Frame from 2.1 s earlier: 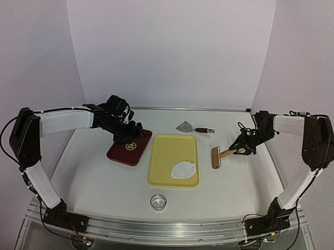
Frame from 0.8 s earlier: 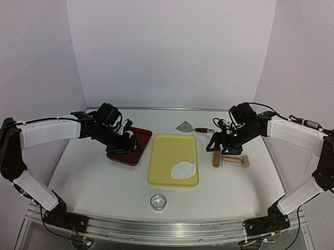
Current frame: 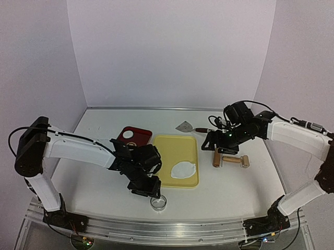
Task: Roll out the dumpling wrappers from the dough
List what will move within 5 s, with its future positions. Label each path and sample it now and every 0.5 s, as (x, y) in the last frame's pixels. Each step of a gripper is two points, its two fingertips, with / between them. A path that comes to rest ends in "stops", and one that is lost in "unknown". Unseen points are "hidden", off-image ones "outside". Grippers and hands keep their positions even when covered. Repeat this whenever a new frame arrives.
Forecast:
metal ring cutter: (158, 202) (168, 194) (178, 187) (185, 178) (184, 168) (183, 164) (181, 168) stops
left gripper: (156, 197)/(159, 198) (165, 191)/(169, 191) (174, 186)/(178, 184) (179, 179)/(184, 176) (178, 168)/(182, 166) (177, 163)/(180, 162) (173, 165)/(178, 164) (172, 163)/(178, 162) (174, 162)/(179, 161) (174, 163)/(178, 162) (174, 165)/(177, 164)
right gripper: (202, 149)/(218, 152) (204, 149)/(219, 152) (206, 149)/(220, 152) (206, 149)/(221, 152) (204, 147)/(220, 150) (202, 147)/(219, 150) (197, 149)/(212, 153) (188, 155)/(199, 157) (185, 160)/(192, 162) (185, 164)/(189, 165) (185, 166)/(188, 167)

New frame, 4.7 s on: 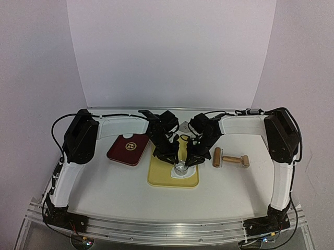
left gripper: (174, 164)/(178, 163) (174, 165)/(177, 165) (174, 167)/(177, 166) (174, 167)/(177, 167) (174, 167)/(177, 167) (174, 167)/(177, 166) (171, 165)/(177, 165) (168, 162)/(176, 163) (165, 163)/(183, 167) (170, 165)/(185, 170) (169, 166)/(183, 171)
right gripper: (185, 165)/(188, 166) (185, 166)/(187, 167) (184, 167)/(186, 168) (184, 168)/(186, 169) (184, 169)/(186, 169) (184, 167)/(187, 167) (183, 160)/(190, 160) (183, 153)/(192, 154) (191, 160)/(201, 162) (189, 165)/(198, 167) (187, 165)/(196, 167)

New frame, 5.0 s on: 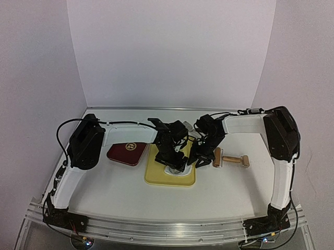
metal ring cutter: (175, 167) (175, 167) (175, 166) (174, 166) (172, 165) (170, 165) stops
white dough sheet: (178, 168) (178, 168) (177, 167) (176, 167) (175, 167) (174, 167) (176, 167) (179, 167) (182, 166) (195, 166) (192, 156)
left gripper: (169, 166)/(183, 171) (169, 166)/(182, 171) (169, 165)/(182, 172) (168, 164)/(180, 170) (166, 163)/(178, 169) (164, 163)/(176, 170) (163, 164)/(175, 170) (163, 164)/(175, 170) (163, 164)/(175, 170) (162, 163)/(175, 169) (155, 160)/(171, 164)
right gripper: (187, 165)/(196, 167) (188, 165)/(196, 167) (187, 163)/(195, 166) (184, 167)/(191, 170) (182, 166)/(188, 169) (182, 167)/(185, 169) (187, 168)/(189, 170) (192, 170)/(194, 172) (194, 166)/(196, 168) (202, 166)/(204, 169) (193, 155)/(199, 158)

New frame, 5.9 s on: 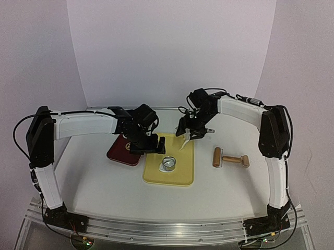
white dough sheet: (186, 139) (184, 141) (178, 138) (182, 132) (185, 138) (182, 141) (180, 140) (180, 140) (180, 140) (179, 139) (172, 142)
left gripper: (144, 154)/(164, 154) (148, 147)/(170, 144) (163, 140)/(180, 134) (163, 138)/(178, 133) (161, 138)/(176, 132) (160, 139)/(175, 132) (163, 139)/(177, 131) (168, 138)/(183, 130) (168, 139)/(183, 131) (167, 138)/(181, 130) (161, 139)/(175, 131)
right gripper: (176, 135)/(190, 139) (172, 132)/(188, 141) (169, 120)/(184, 134) (169, 112)/(182, 129) (171, 116)/(184, 134) (169, 118)/(182, 136) (167, 118)/(179, 135) (167, 117)/(179, 135) (167, 117)/(179, 135) (167, 116)/(178, 134) (165, 115)/(176, 133)

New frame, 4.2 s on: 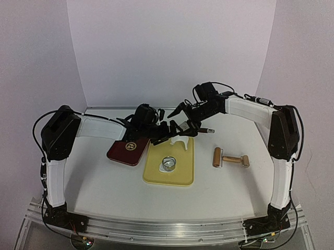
white dough sheet: (180, 140) (178, 138) (168, 145) stops
left gripper: (168, 139)/(183, 131) (166, 137)/(181, 129) (157, 140)/(171, 132) (150, 138)/(164, 131) (146, 139)/(159, 133) (148, 149)/(161, 145) (150, 160)/(162, 157) (152, 167)/(163, 165) (152, 169)/(161, 166) (152, 167)/(162, 164) (151, 166)/(162, 163)
right gripper: (167, 117)/(179, 135) (166, 115)/(178, 133) (164, 116)/(175, 134) (171, 131)/(183, 139) (176, 143)/(188, 145) (175, 150)/(183, 152) (173, 157)/(178, 159) (172, 161)/(175, 164) stops

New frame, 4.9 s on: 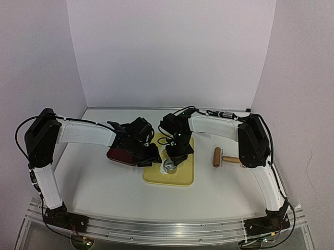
metal ring cutter: (170, 166) (169, 164) (169, 164) (169, 164) (170, 163) (171, 164) (172, 164) (174, 164) (176, 163) (172, 160) (170, 158)
left gripper: (151, 166)/(162, 162) (152, 168)/(162, 165) (152, 169)/(162, 167) (153, 171)/(163, 168) (159, 172)/(168, 169) (162, 171)/(168, 169) (161, 170)/(164, 168) (155, 169)/(159, 167) (149, 168)/(153, 165) (146, 155)/(150, 152) (153, 147)/(155, 144)
right gripper: (173, 162)/(175, 165) (173, 160)/(175, 163) (173, 160)/(175, 163) (173, 159)/(175, 162) (174, 160)/(176, 163) (175, 160)/(177, 164) (176, 161)/(178, 164) (177, 160)/(180, 163) (179, 160)/(181, 163) (176, 156)/(178, 159) (175, 153)/(177, 157)

